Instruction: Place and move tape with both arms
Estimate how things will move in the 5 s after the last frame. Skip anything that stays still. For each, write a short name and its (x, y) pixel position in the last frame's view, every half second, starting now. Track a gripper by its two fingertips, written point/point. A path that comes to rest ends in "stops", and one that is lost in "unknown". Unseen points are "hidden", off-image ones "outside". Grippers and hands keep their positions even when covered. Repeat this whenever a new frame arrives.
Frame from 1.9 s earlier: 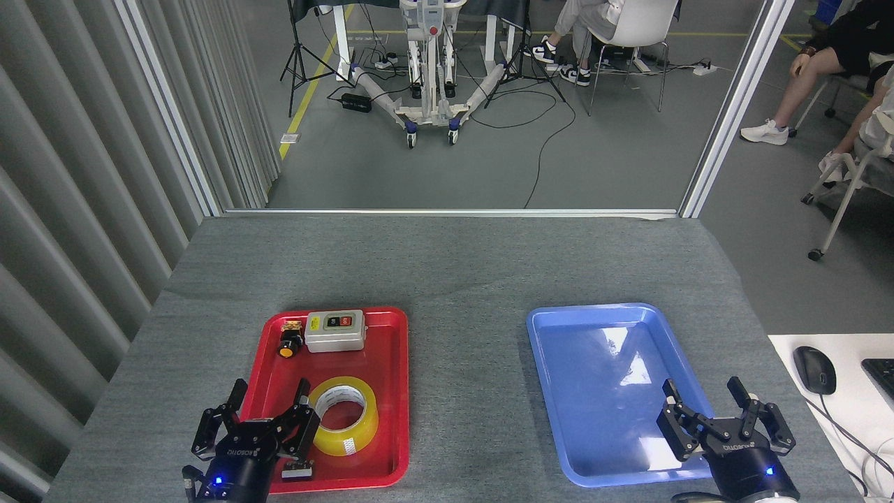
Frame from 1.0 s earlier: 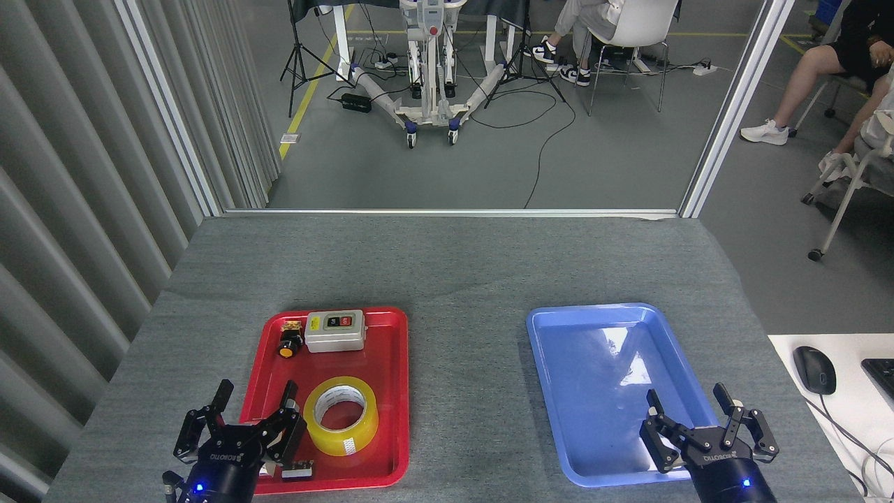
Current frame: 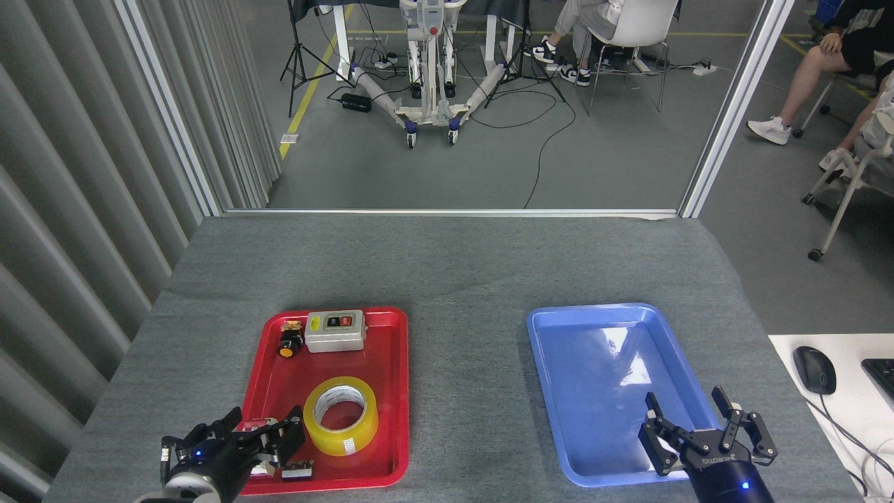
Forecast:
yellow tape roll: (341, 415) (341, 415) (341, 415) (341, 415) (341, 415) (341, 415) (341, 415) (347, 404) (340, 395) (327, 347) (383, 354)
robot's left gripper: (241, 411)/(296, 408) (266, 390)/(321, 387) (300, 360)/(353, 365) (271, 387)/(326, 387) (280, 408)/(336, 406) (290, 388)/(343, 387) (284, 401)/(334, 402) (322, 391)/(327, 392) (324, 390)/(324, 390) (290, 329)/(290, 329) (353, 346)/(353, 346)
robot's right gripper: (713, 388)/(652, 394) (713, 387)/(651, 393) (710, 389)/(648, 395) (706, 392)/(645, 397) (701, 393)/(640, 399) stops

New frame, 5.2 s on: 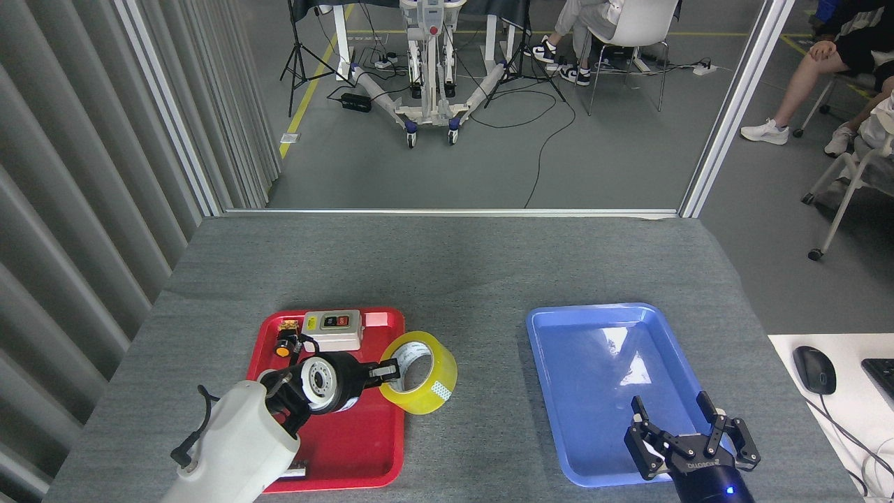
yellow tape roll: (418, 373) (472, 426) (472, 403) (495, 401) (500, 419) (497, 416) (489, 415) (486, 413) (484, 412) (480, 412) (469, 411)
robot's left gripper: (389, 374)/(389, 374) (443, 436)/(443, 436) (451, 427)/(451, 427) (478, 432)/(478, 432) (483, 450)/(483, 450) (480, 447)/(480, 447) (472, 446)/(472, 446) (469, 444)/(469, 444) (465, 444)/(465, 444) (461, 443)/(461, 442) (417, 466)/(451, 412)
robot's right gripper: (698, 394)/(637, 399) (698, 396)/(638, 401) (716, 373)/(653, 394) (633, 372)/(588, 418) (576, 369)/(535, 418) (543, 364)/(508, 407) (521, 367)/(498, 395) (513, 369)/(495, 391) (505, 376)/(497, 386) (505, 380)/(500, 387) (502, 384)/(497, 390)

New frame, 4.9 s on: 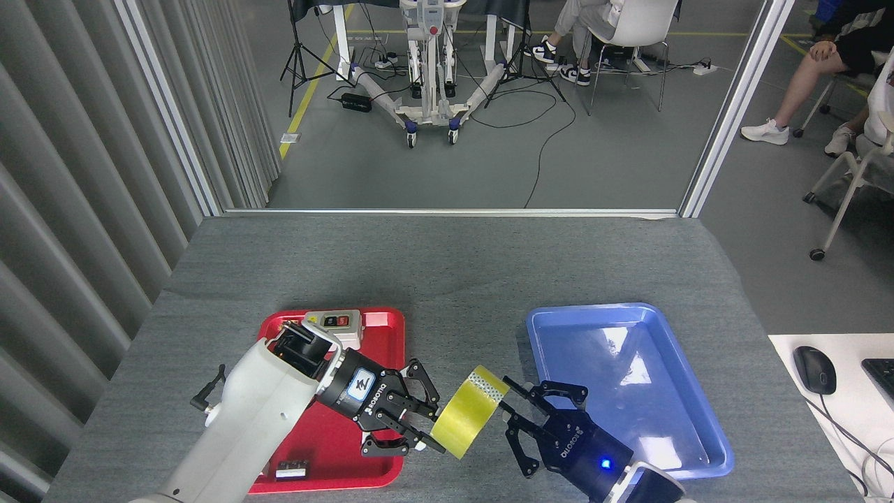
yellow tape roll: (469, 412) (467, 407) (462, 412) (461, 414) (517, 389) (594, 364) (626, 388) (627, 383) (623, 379) (618, 379) (616, 380)
robot's left gripper: (425, 464)/(457, 410) (403, 466)/(441, 414) (387, 462)/(429, 414) (350, 388)/(386, 349) (294, 287)/(331, 265) (288, 280)/(337, 281) (293, 306)/(345, 307) (250, 328)/(302, 325) (242, 342)/(296, 338) (248, 353)/(302, 352) (255, 352)/(308, 352)
robot's right gripper: (503, 383)/(498, 389) (500, 382)/(496, 387) (490, 387)/(488, 389) (487, 391)/(487, 391) (545, 372)/(545, 372) (628, 353)/(628, 353) (661, 388)/(661, 388) (667, 388)/(667, 388) (653, 384)/(652, 384) (661, 381)/(634, 379) (664, 374)/(624, 372)

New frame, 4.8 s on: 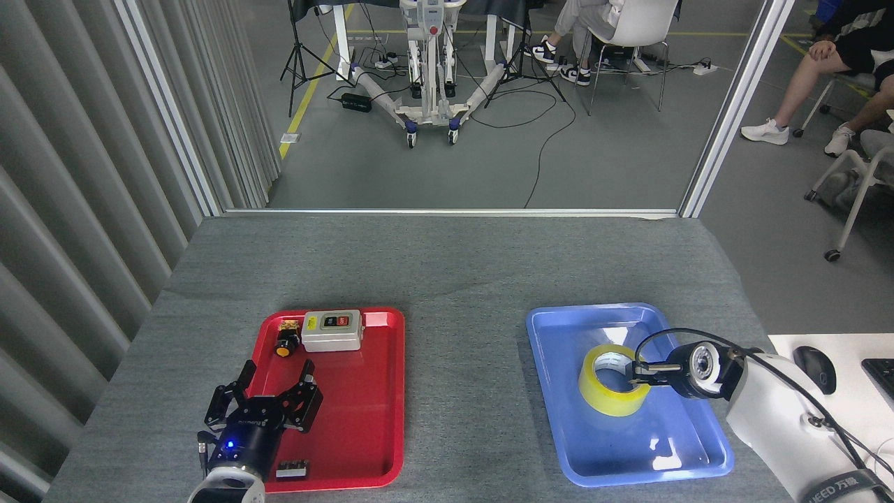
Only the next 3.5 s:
robot's left gripper: (253, 358)/(307, 357) (255, 351)/(308, 351) (255, 344)/(308, 345) (256, 334)/(310, 335) (254, 336)/(307, 336) (250, 356)/(304, 355) (227, 358)/(283, 353) (243, 391)/(303, 390)
robot's right gripper: (662, 381)/(631, 379) (667, 345)/(620, 346) (682, 323)/(629, 330) (717, 356)/(659, 357) (722, 364)/(662, 363) stops

